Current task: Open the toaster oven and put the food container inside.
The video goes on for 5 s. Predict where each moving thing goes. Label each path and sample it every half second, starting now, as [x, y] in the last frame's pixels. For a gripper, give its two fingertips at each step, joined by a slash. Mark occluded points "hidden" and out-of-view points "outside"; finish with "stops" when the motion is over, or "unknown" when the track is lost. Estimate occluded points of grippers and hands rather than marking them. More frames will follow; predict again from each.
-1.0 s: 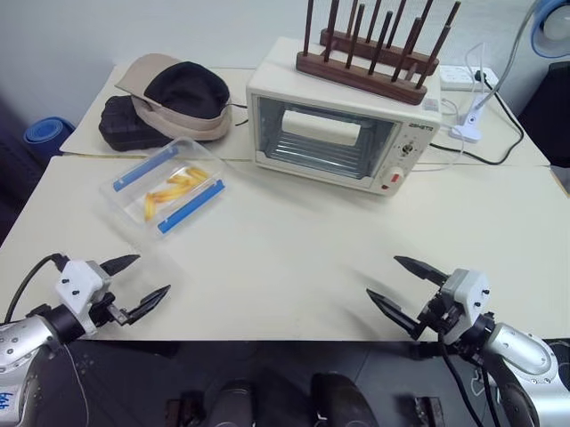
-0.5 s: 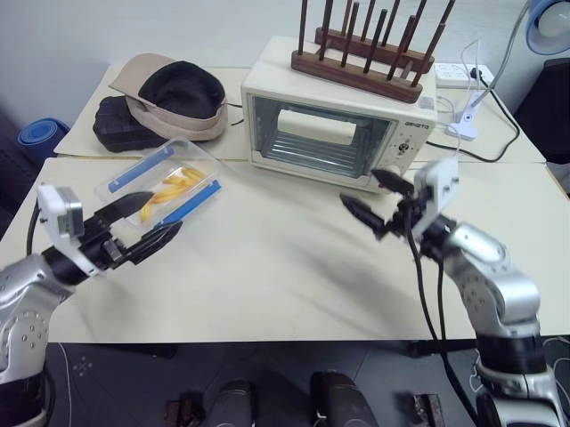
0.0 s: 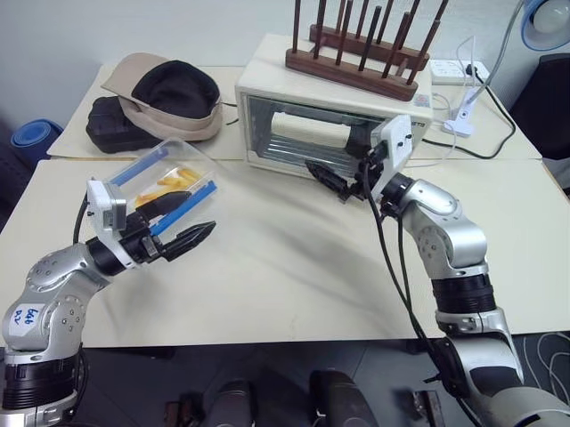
clear food container with blue clips: [160, 188] [160, 188] [160, 188] [160, 188] [160, 188] [160, 188] [160, 188] [151, 204] [256, 173] [300, 188] [300, 188]
glass toaster oven door with white handle: [311, 141] [303, 163] [299, 183] [302, 205] [302, 205] [302, 205] [302, 205] [302, 205] [313, 206] [305, 207] [305, 207]
left gripper: [191, 193]/[216, 222] [202, 129]/[213, 140] [253, 145]/[255, 149] [255, 196]/[260, 202] [203, 206]/[216, 222] [124, 211]/[128, 222] [140, 207]/[141, 213] [109, 208]/[113, 215] [212, 154]/[214, 160] [277, 155]/[278, 160] [202, 158]/[218, 184]
right gripper: [346, 133]/[305, 161] [328, 177]/[301, 211] [345, 207]/[318, 243] [410, 241]/[380, 275] [382, 205]/[357, 244] [360, 209]/[342, 254] [352, 212]/[335, 259] [355, 202]/[332, 247] [374, 213]/[348, 255] [385, 230]/[354, 268] [346, 249]/[330, 278]

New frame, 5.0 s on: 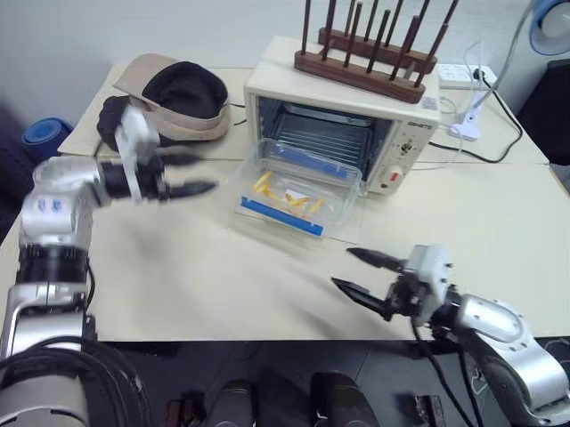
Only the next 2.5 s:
clear food container with blue clips: [300, 188] [311, 181] [317, 142] [313, 141] [316, 139] [318, 139]
glass toaster oven door with white handle: [305, 207] [314, 206] [305, 205] [298, 206] [302, 190] [310, 163]
left gripper: [202, 158]/[218, 184] [269, 211]/[273, 220] [289, 168]/[296, 174] [235, 190]/[245, 209] [215, 190]/[227, 220] [199, 182]/[215, 213]
right gripper: [346, 249]/[330, 278] [320, 221]/[316, 224] [329, 174]/[325, 179] [376, 183]/[373, 189] [350, 195]/[348, 199] [352, 173]/[348, 178]

